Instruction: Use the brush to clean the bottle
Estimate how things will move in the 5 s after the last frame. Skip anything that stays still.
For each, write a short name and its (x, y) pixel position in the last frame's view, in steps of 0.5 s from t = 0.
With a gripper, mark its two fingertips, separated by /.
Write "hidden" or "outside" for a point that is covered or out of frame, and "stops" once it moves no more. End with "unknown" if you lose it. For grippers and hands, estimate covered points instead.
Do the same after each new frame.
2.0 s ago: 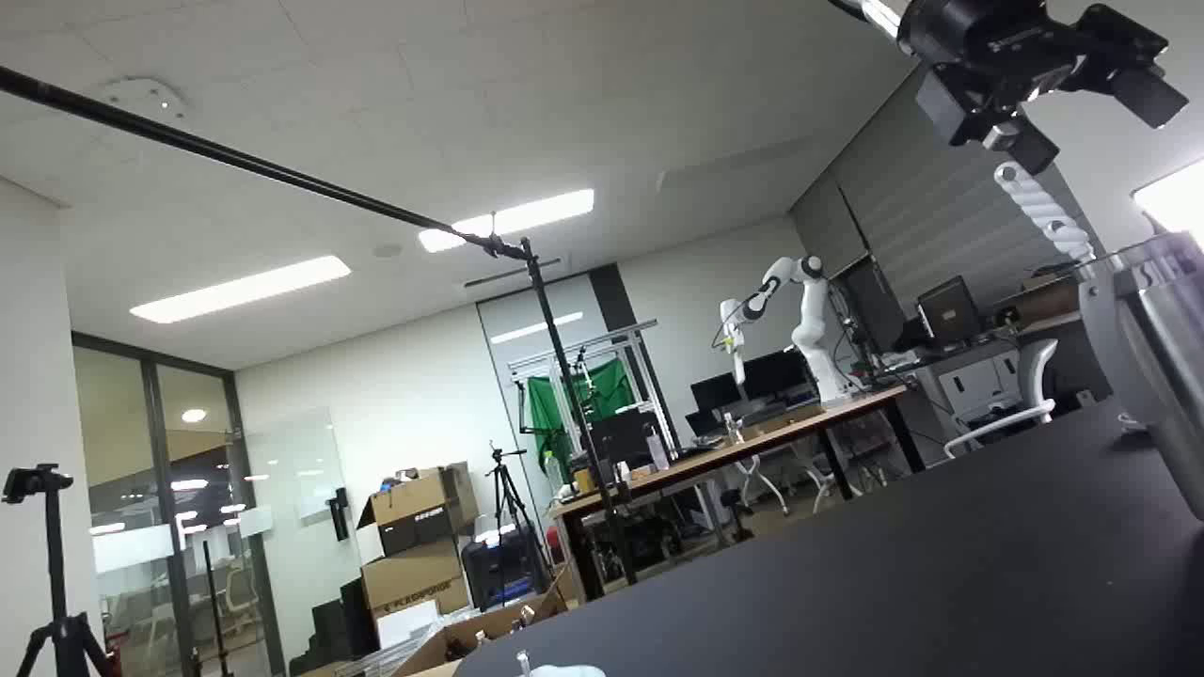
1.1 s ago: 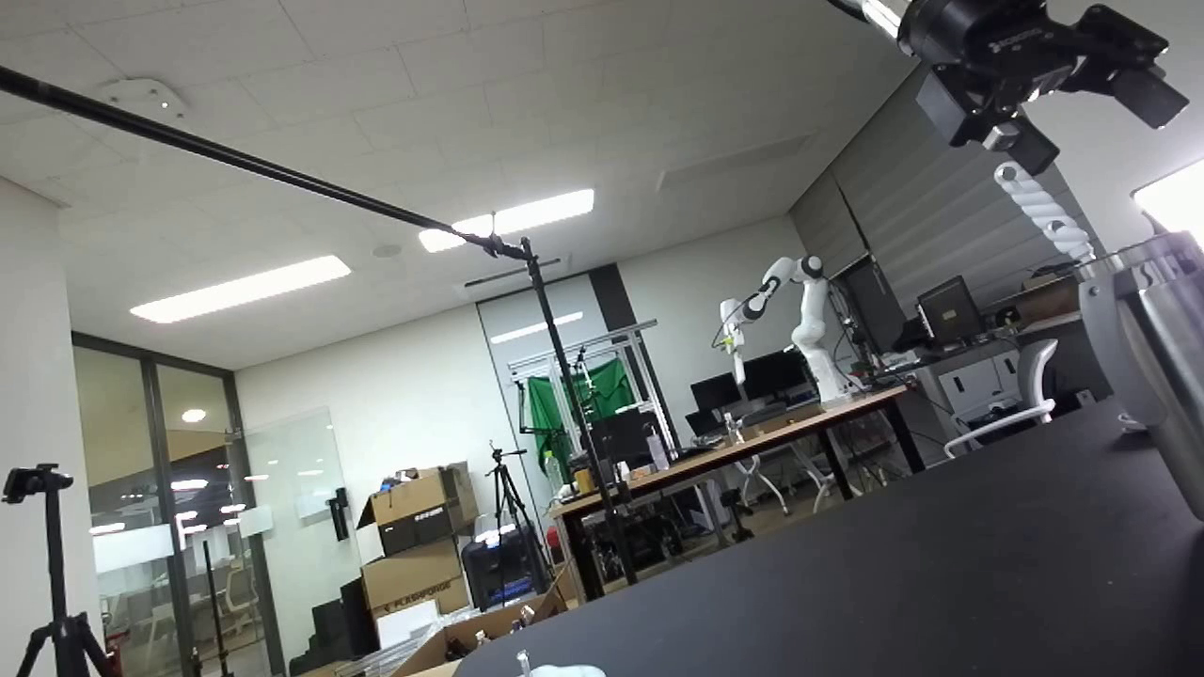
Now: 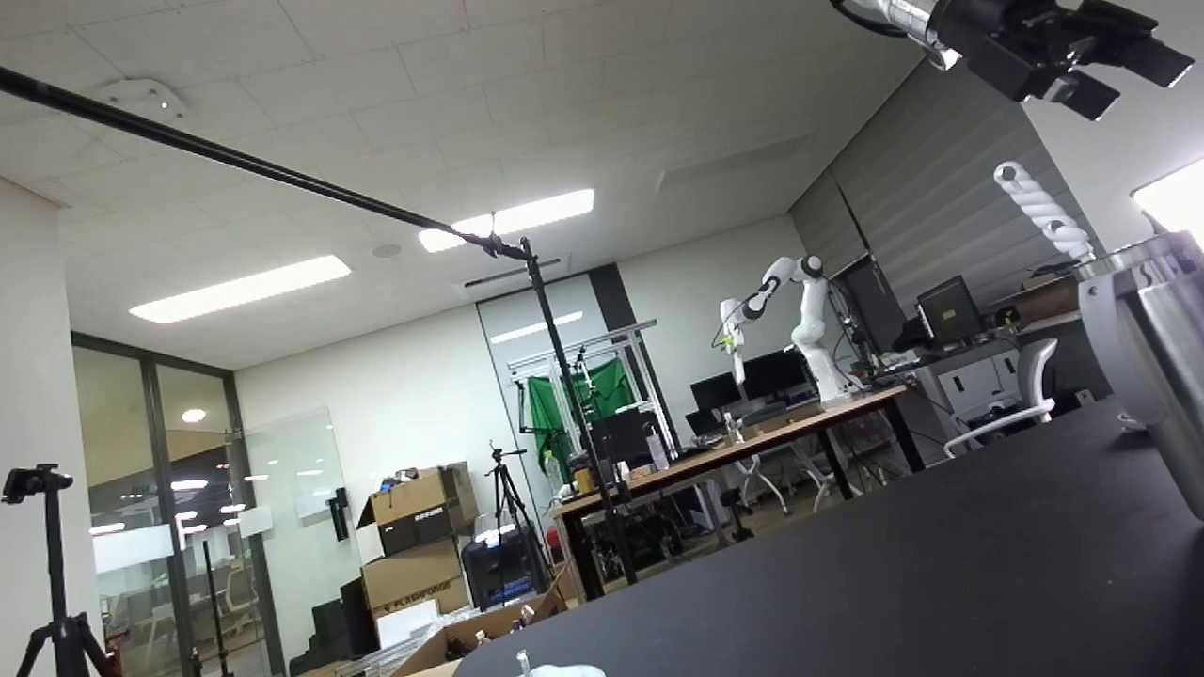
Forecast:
white bottle brush: (1101, 269) (1101, 269) (1101, 269) (1101, 269) (1101, 269) (1102, 272) (1099, 263) (1067, 205) (1068, 190) (1080, 187) (1091, 184)
gripper: (1176, 78)/(1111, 107) (1111, 140)/(1071, 164) (1084, 140)/(1034, 165) (1061, 172)/(999, 200) (1063, 194)/(1003, 224) (1067, 213)/(1037, 228) (1062, 196)/(1050, 201) (1034, 119)/(1020, 124) (1040, 71)/(1026, 77) (1123, 138)/(1104, 144) (1077, 85)/(1061, 91)

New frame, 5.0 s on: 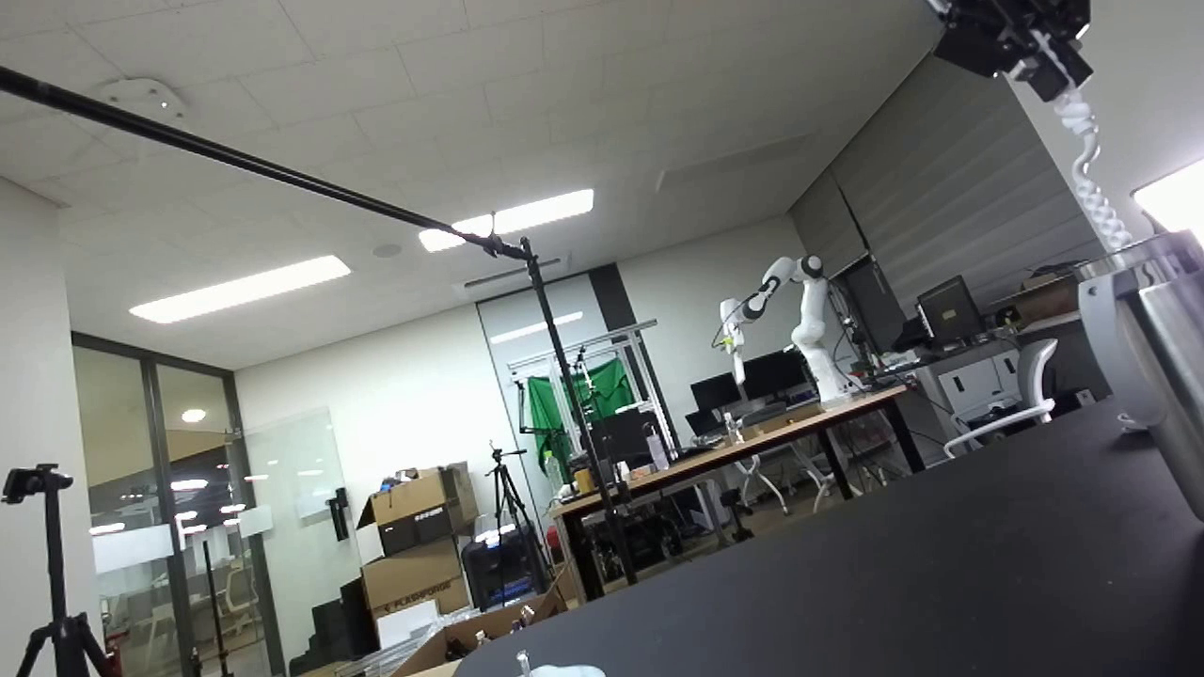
white bottle brush: (1091, 184) (1133, 217) (1174, 250) (1181, 255) (1184, 257) (1177, 246) (1134, 188) (1175, 241) (1145, 243) (1089, 190) (1136, 227)
steel bottle with gray handle: (1168, 367) (1172, 364) (1175, 361) (1178, 360) (1181, 358) (1185, 356) stops
gripper: (1077, 85)/(1061, 91) (1082, 50)/(1065, 57) (1169, 166)/(1149, 173) (1097, 61)/(1081, 69) (1128, 91)/(1110, 98) (1158, 156)/(1139, 164) (1093, 55)/(1076, 63) (1188, 168)/(1169, 176) (1134, 161)/(1117, 168) (1051, 69)/(1035, 76) (1109, 134)/(1092, 141)

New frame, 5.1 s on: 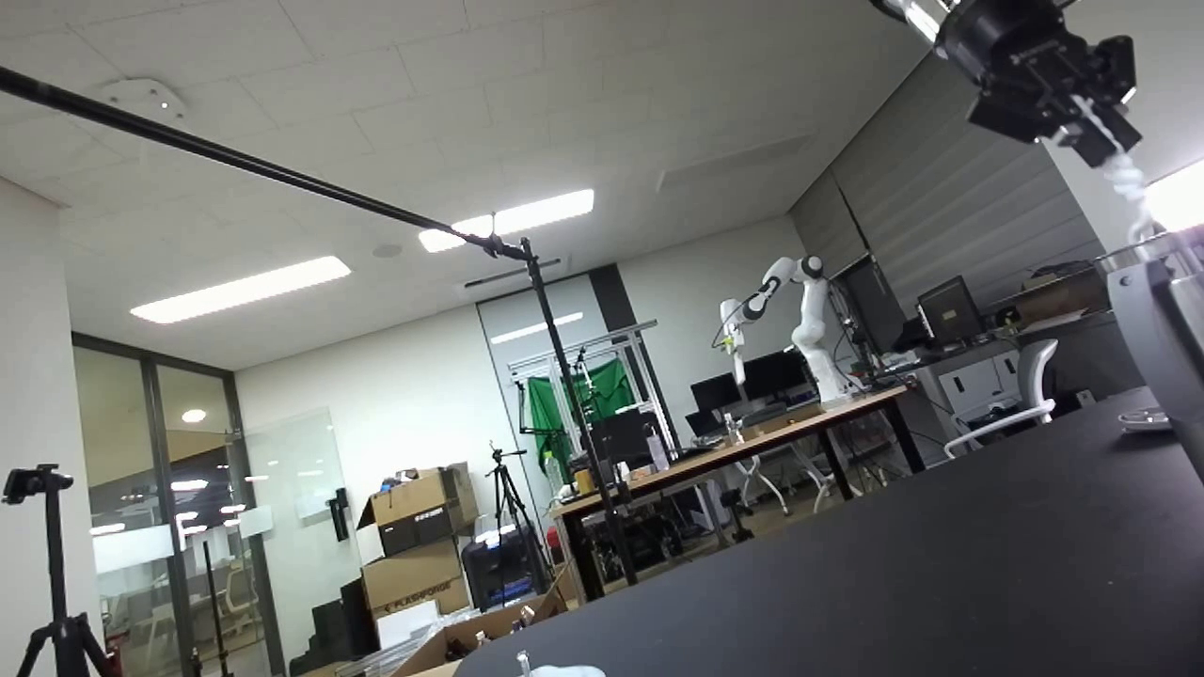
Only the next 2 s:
white bottle brush: (1149, 239) (1151, 251) (1087, 181) (1107, 226) (1119, 254)
gripper: (1129, 153)/(1111, 160) (1132, 170)/(1113, 177) (1070, 83)/(1054, 90) (1081, 59)/(1035, 78) (1105, 33)/(1022, 67)

